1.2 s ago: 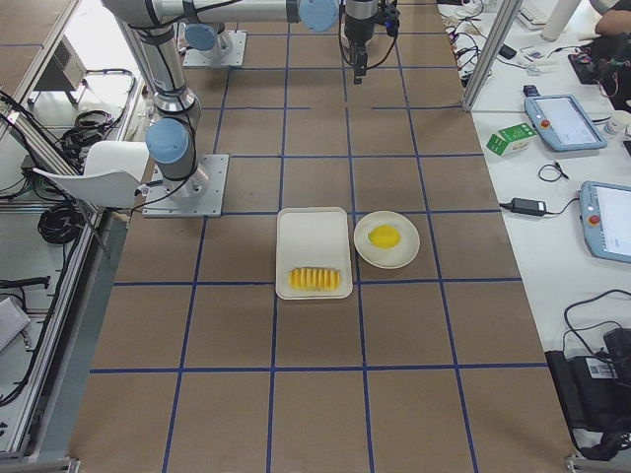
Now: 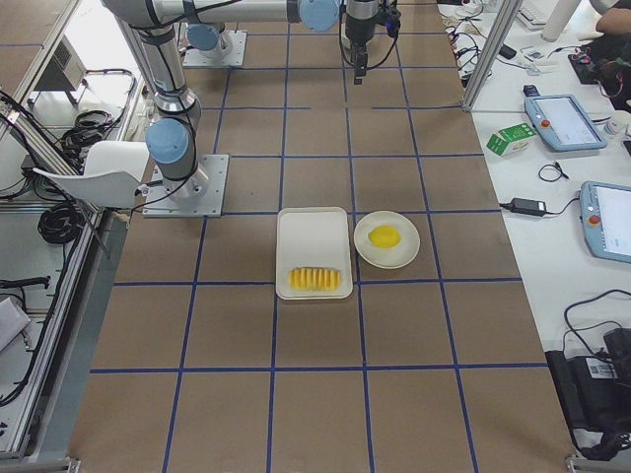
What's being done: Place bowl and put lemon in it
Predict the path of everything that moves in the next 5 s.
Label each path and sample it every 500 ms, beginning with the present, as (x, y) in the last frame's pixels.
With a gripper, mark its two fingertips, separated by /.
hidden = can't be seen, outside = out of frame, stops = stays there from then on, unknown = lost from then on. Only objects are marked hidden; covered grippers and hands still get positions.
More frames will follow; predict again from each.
yellow lemon: (385, 236) (385, 236) (385, 236) (385, 236) (385, 236) (385, 236) (383, 237) (388, 220) (391, 186) (388, 134) (380, 103)
small white bowl: hidden hidden hidden hidden (356, 36) (361, 41) (358, 72) (353, 91) (350, 98) stops
right gripper: (358, 84)/(357, 76) (364, 114)/(363, 105) (370, 144)/(369, 135) (376, 174)/(376, 164) (394, 231)/(393, 220) (394, 248)/(392, 234) (390, 249)/(389, 235) (394, 229)/(393, 216) (398, 193)/(397, 182) (394, 141)/(393, 131) (383, 110)/(382, 100)
left gripper: outside outside outside (354, 33)/(354, 28) (354, 32)/(354, 27) (360, 36)/(360, 31) (355, 66)/(355, 61) (353, 80)/(353, 74) (354, 84)/(354, 77) outside outside

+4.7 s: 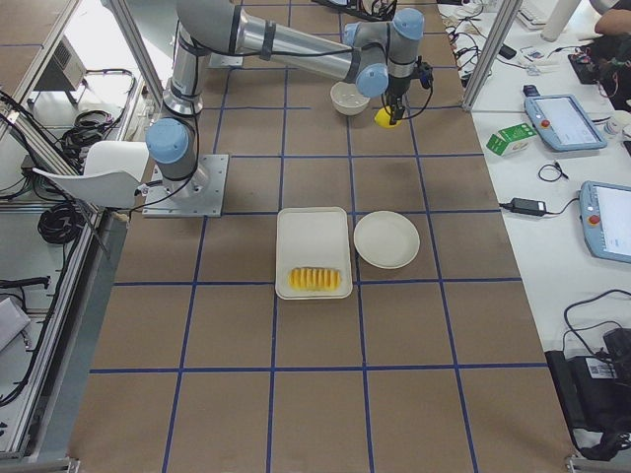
yellow lemon: (387, 117) (376, 97) (364, 91) (352, 93) (351, 96) stops
right gripper: (392, 124)/(391, 114) (378, 104)/(378, 94) (366, 97)/(365, 88) (355, 99)/(354, 90) (354, 101)/(352, 92) (351, 99)/(349, 91) (345, 90)/(344, 82) (339, 81)/(338, 73) stops

